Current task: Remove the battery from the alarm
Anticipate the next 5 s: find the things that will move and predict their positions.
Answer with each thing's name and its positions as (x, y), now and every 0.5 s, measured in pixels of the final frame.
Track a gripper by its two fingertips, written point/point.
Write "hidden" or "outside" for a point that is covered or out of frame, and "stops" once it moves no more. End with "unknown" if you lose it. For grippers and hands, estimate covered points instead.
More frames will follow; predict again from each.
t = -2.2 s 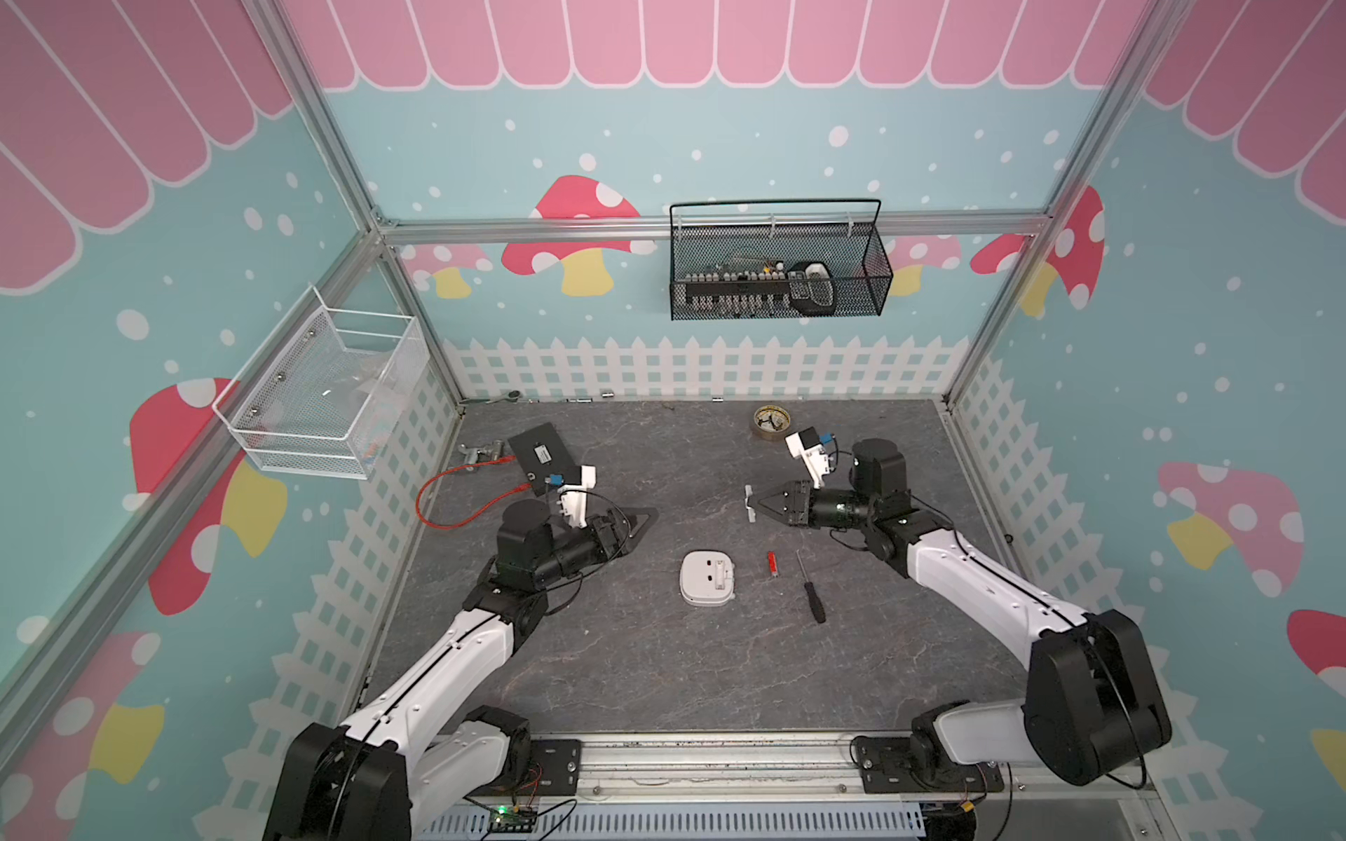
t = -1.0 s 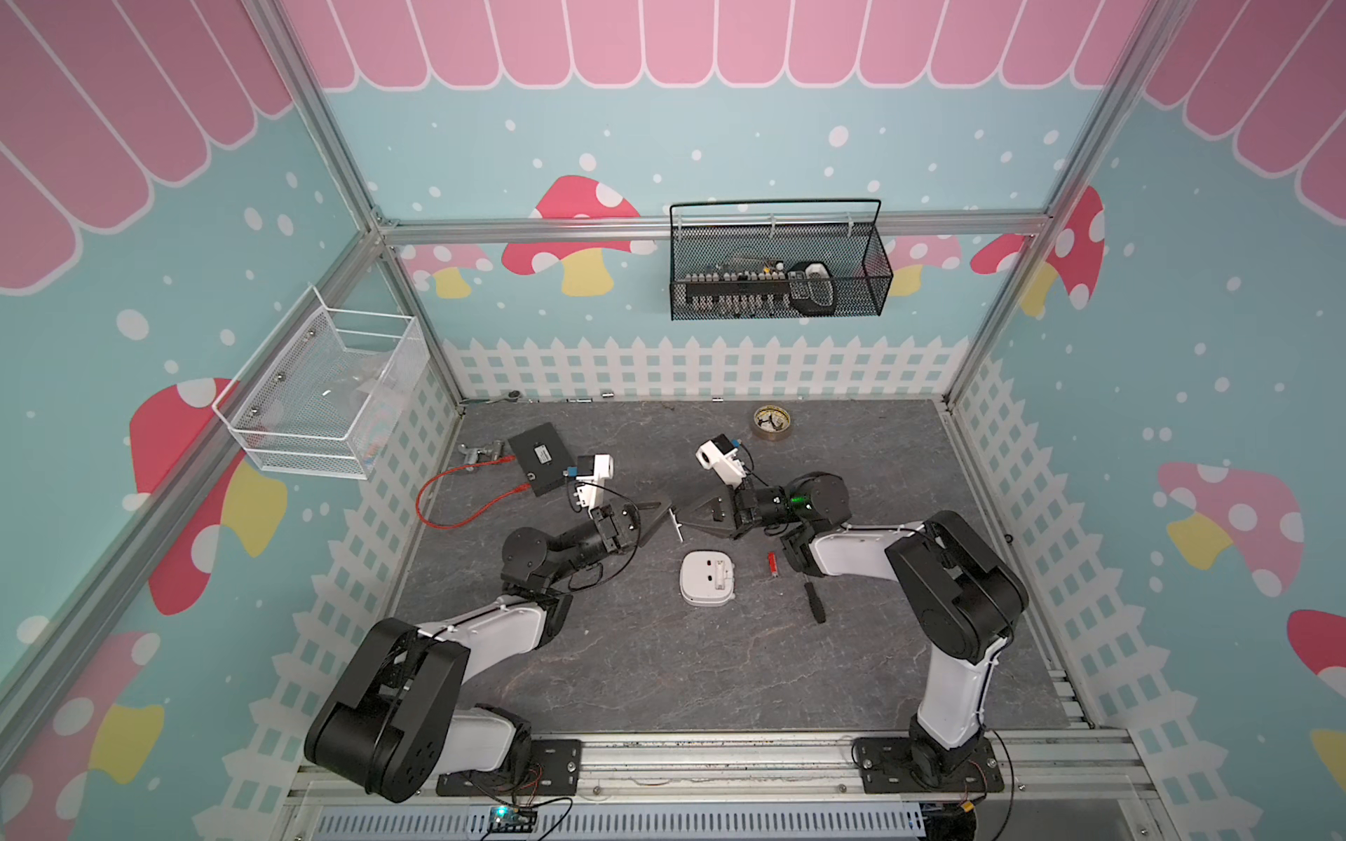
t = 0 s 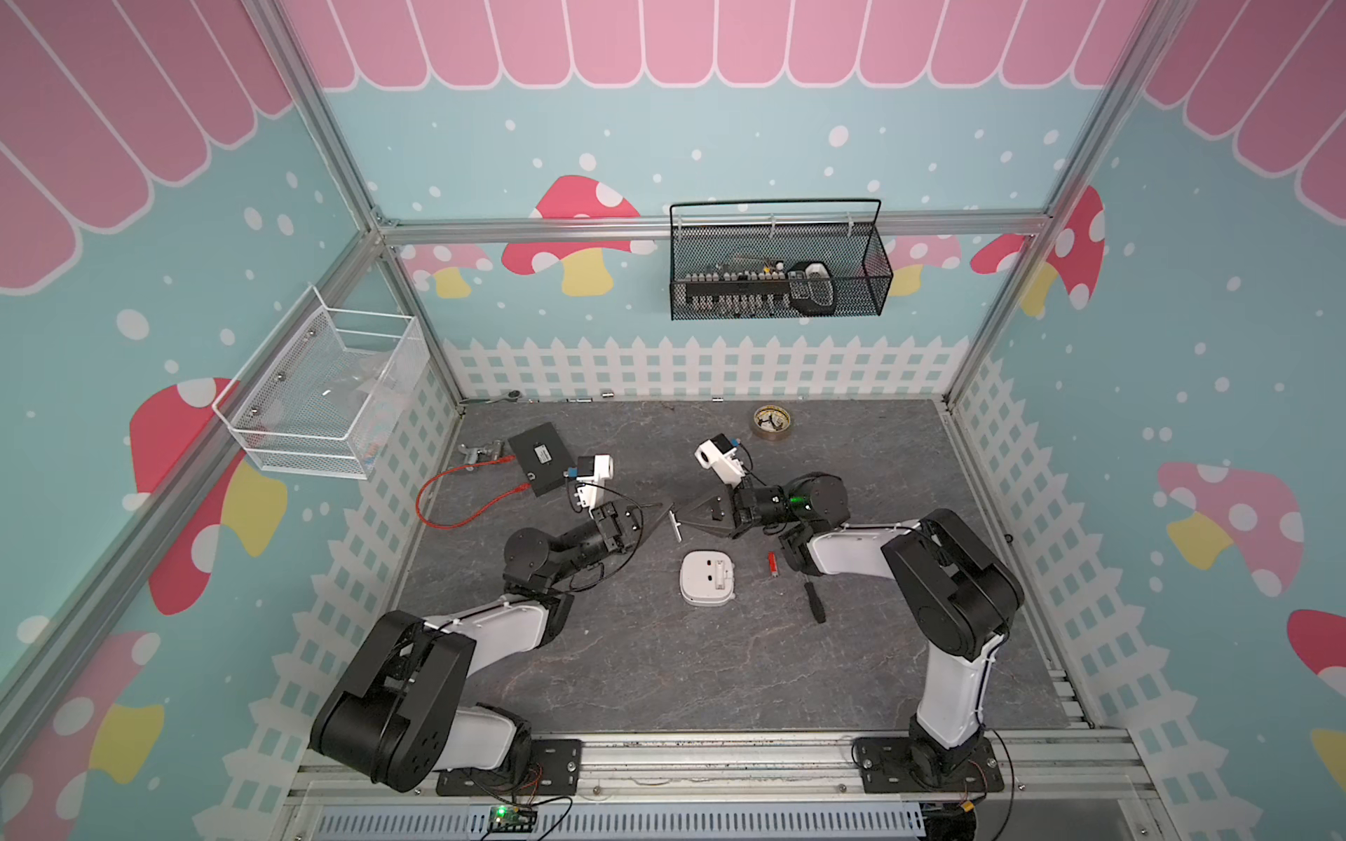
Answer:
small white battery cover: (677, 526) (681, 506) (690, 495) (710, 505) (751, 473) stops
robot's left gripper: (673, 503)/(672, 502) (672, 502)/(671, 501) (684, 477)/(688, 476) (688, 502)/(689, 501) (679, 506)/(695, 502) (668, 500)/(687, 494) (631, 499)/(648, 492) stops
robot's right gripper: (677, 515)/(677, 516) (699, 502)/(695, 508) (690, 474)/(696, 470) (704, 521)/(713, 515) (735, 514)/(750, 509) (748, 475)/(766, 477) (744, 461)/(755, 466) (749, 467)/(760, 473) stops

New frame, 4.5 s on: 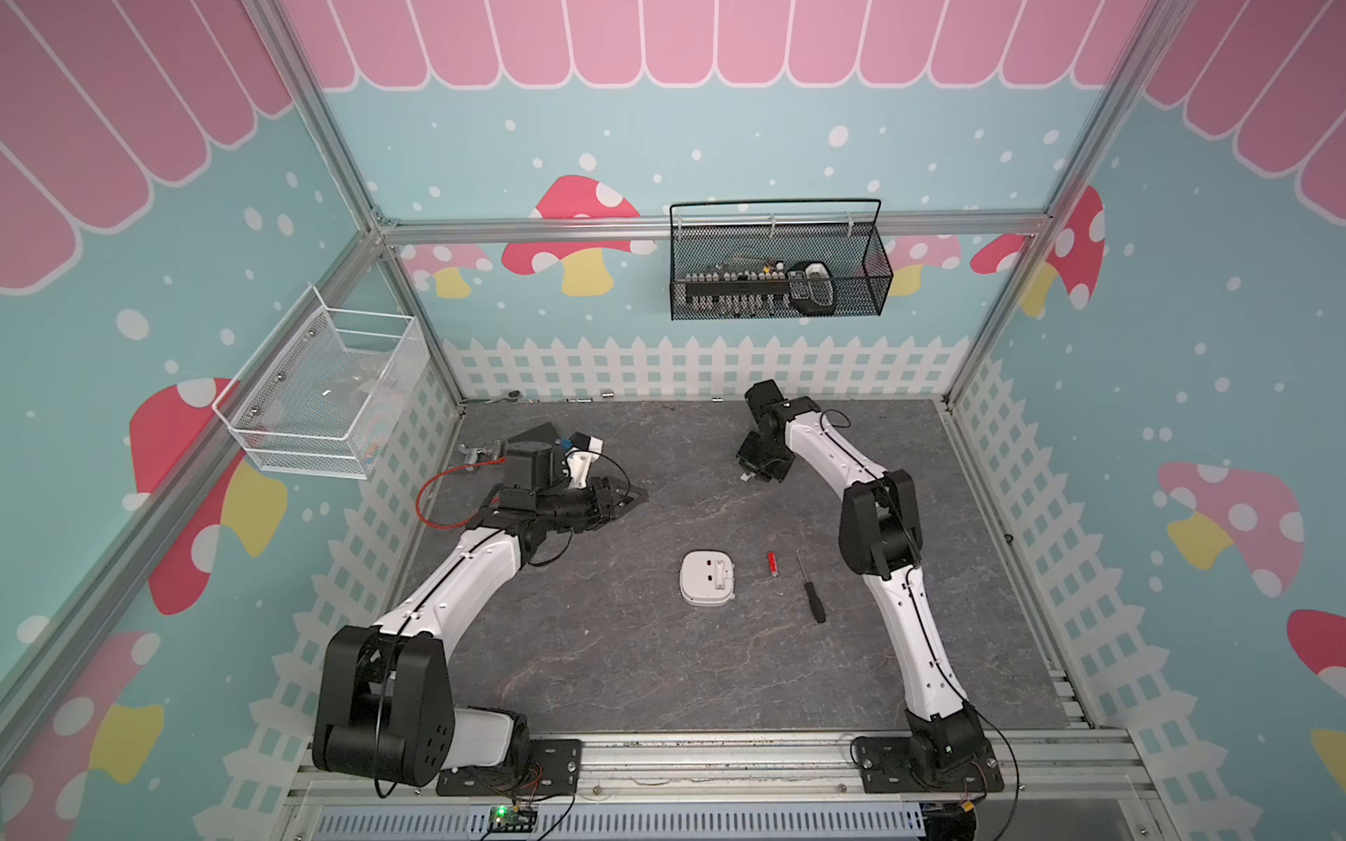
small white battery cover: (751, 473) (752, 470) (755, 465) (755, 460) (768, 498) (760, 535) (738, 566) (729, 566) stops
robot's left gripper: (633, 502)/(645, 495) (633, 502)/(645, 495) (633, 501)/(644, 495) (633, 501)/(644, 495) (633, 501)/(644, 495) (634, 518)/(649, 509) (643, 555)/(663, 544) (658, 570)/(679, 556) (670, 582)/(692, 568) stops
robot's right gripper: (751, 471)/(758, 476) (754, 468)/(759, 471) (757, 465)/(764, 469) (759, 462)/(760, 463) (771, 500)/(772, 500) (767, 533)/(768, 534) (739, 568)/(740, 568) (733, 569)/(734, 569) stops

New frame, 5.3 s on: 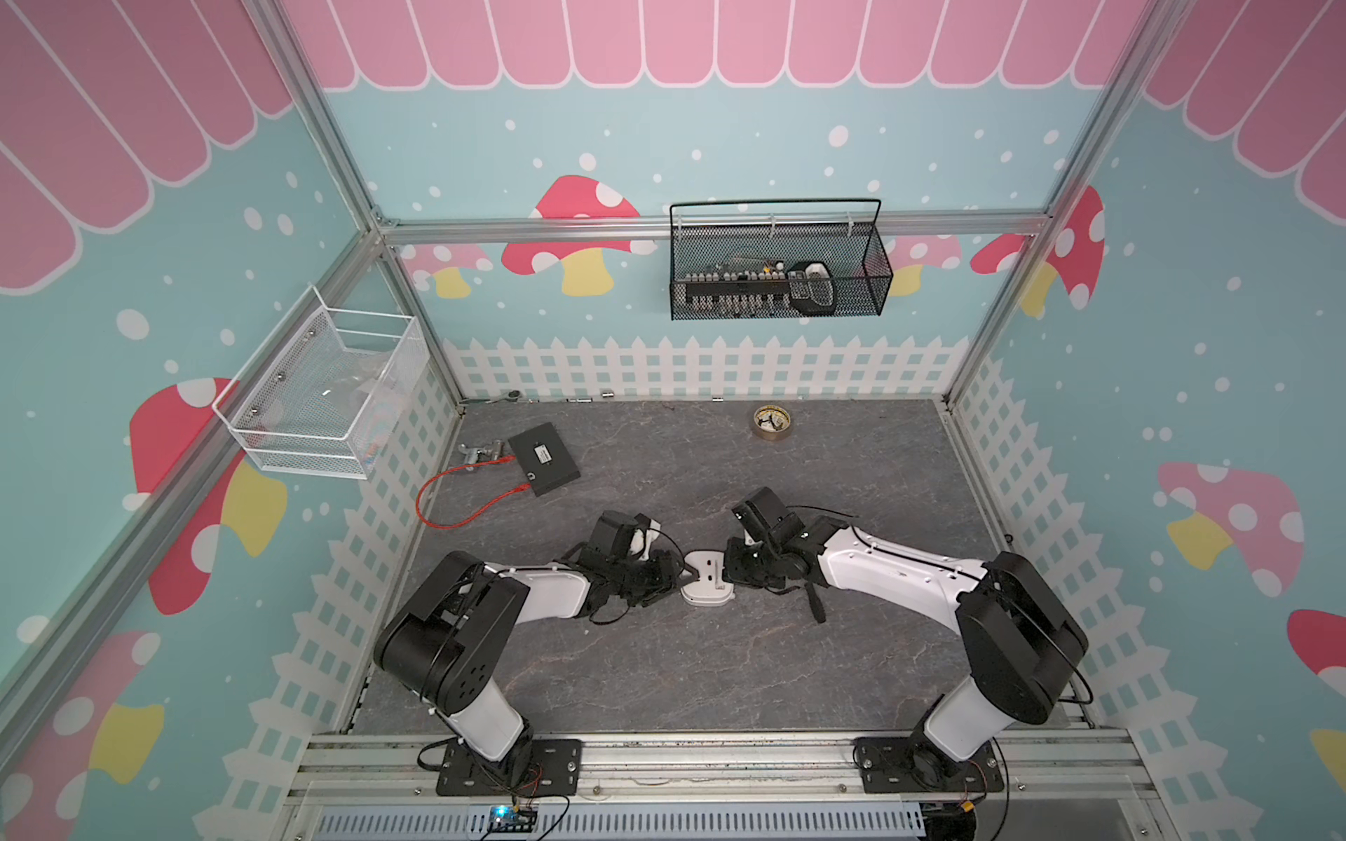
robot's right gripper: (728, 572)/(728, 573) (729, 579)/(730, 580) (728, 577)/(729, 577) (725, 576)/(726, 577) (724, 577)/(725, 577) (718, 576)/(730, 579) (730, 567)/(731, 567) (723, 573)/(724, 573) (723, 565)/(724, 566) (751, 566)/(762, 568) (739, 570)/(748, 571)

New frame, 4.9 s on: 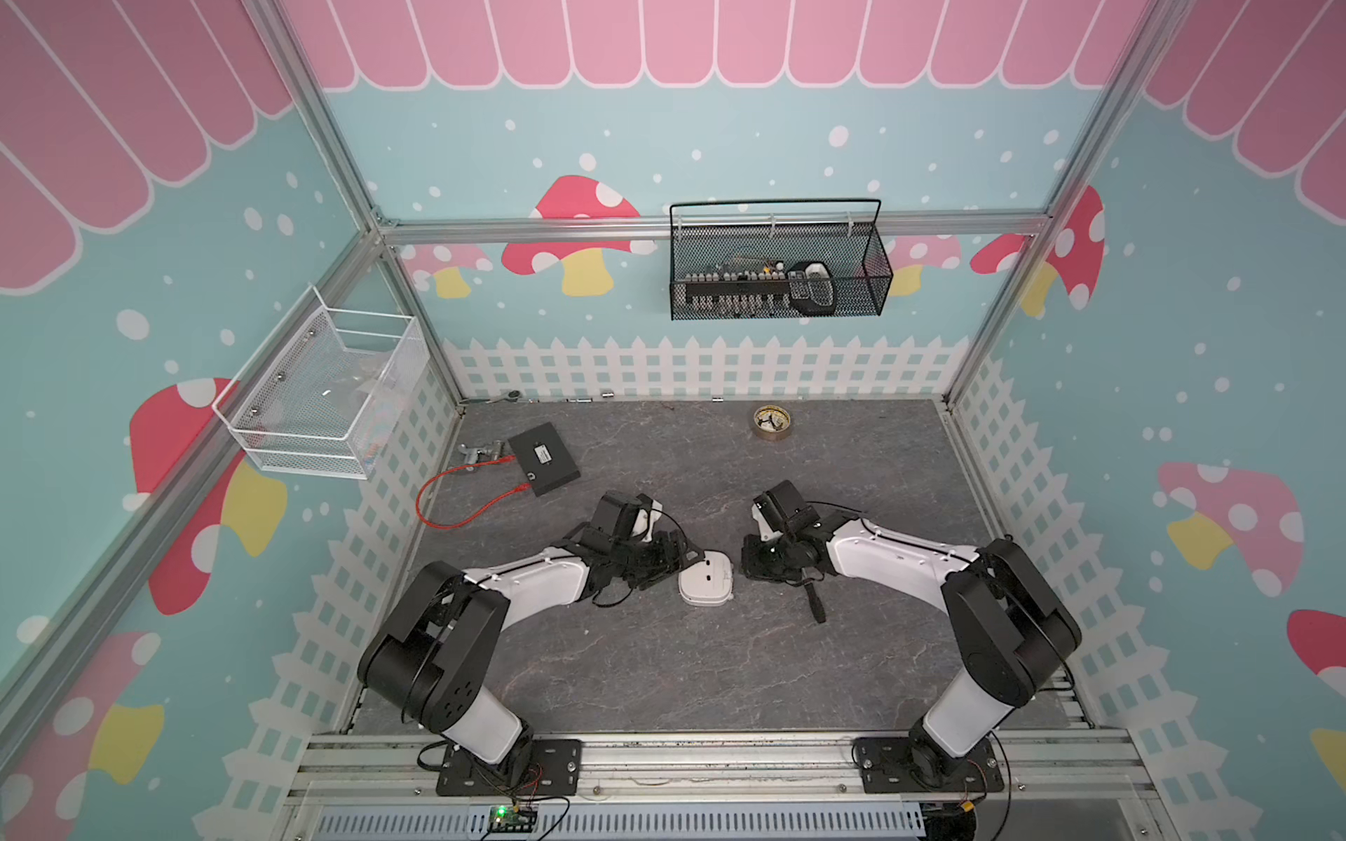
white alarm clock: (707, 576) (707, 576) (708, 577) (710, 579) (713, 578) (701, 547) (692, 515) (715, 529) (730, 538) stops
robot's left gripper: (676, 569)/(704, 555) (676, 560)/(726, 560) (686, 569)/(739, 576) (684, 586)/(737, 592) (692, 584)/(737, 589) (689, 553)/(736, 551) (684, 541)/(706, 527) (694, 537)/(704, 543) (709, 544)/(722, 553) stops
robot's right gripper: (740, 568)/(749, 570) (776, 542)/(795, 546) (811, 539)/(831, 542) (819, 540)/(840, 543) (822, 541)/(843, 544) (818, 539)/(839, 542) (784, 516)/(792, 509) (787, 562)/(796, 512) (763, 534)/(769, 481) (745, 553)/(738, 498) (740, 554)/(725, 506)

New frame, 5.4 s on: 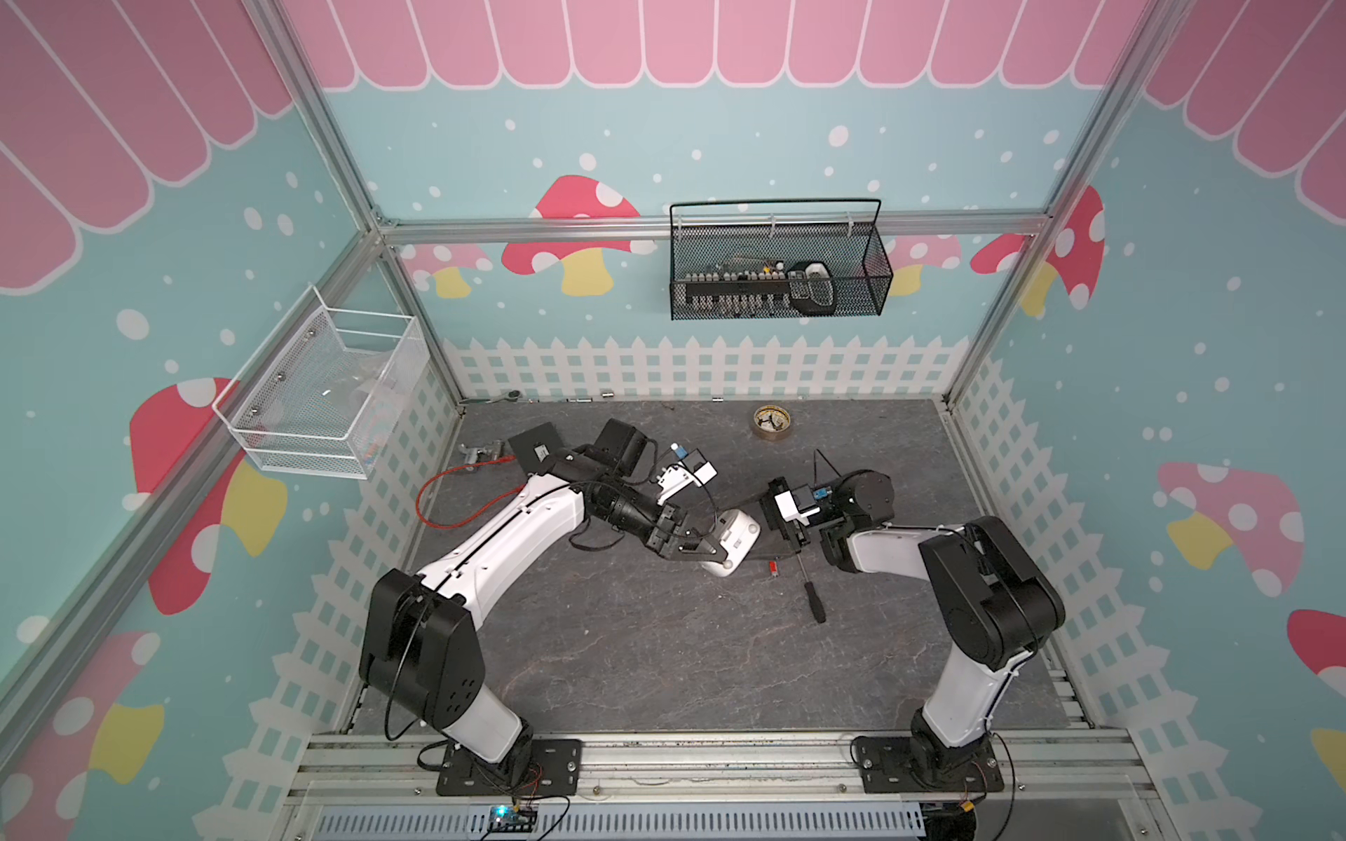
white alarm clock: (730, 542) (725, 550) (718, 540) (709, 519) (695, 543) (690, 565) (698, 576) (705, 583) stops
robot's left gripper: (709, 547)/(722, 556) (703, 552)/(716, 554) (687, 533)/(698, 535) (637, 493)/(663, 502) (602, 477)/(640, 480) (599, 476)/(638, 479) (599, 476)/(638, 479) (600, 476)/(638, 479) (581, 470)/(625, 471) (507, 512)/(557, 492) (486, 523)/(536, 505)
robot's right gripper: (735, 557)/(719, 511) (735, 556)/(723, 526) (738, 550)/(728, 524) (713, 498)/(714, 489) (695, 523)/(704, 529) (693, 548)/(704, 555) (705, 559)/(716, 567) (706, 565)/(728, 579) (757, 521)/(803, 527) (861, 513)/(920, 513) (875, 518)/(932, 520)

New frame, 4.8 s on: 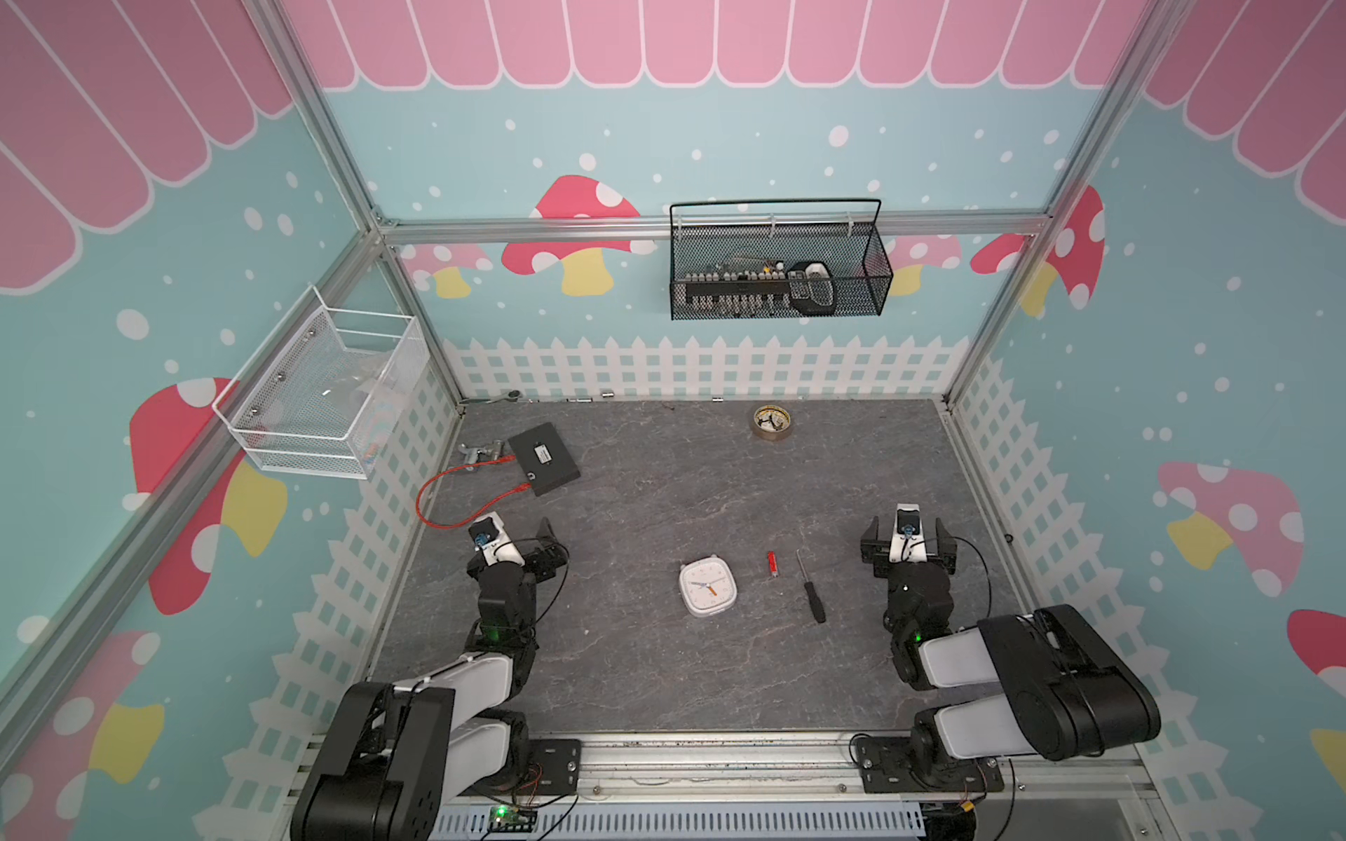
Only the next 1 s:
robot's left gripper: (495, 540)/(546, 521) (509, 511)/(561, 502) (514, 503)/(566, 496)

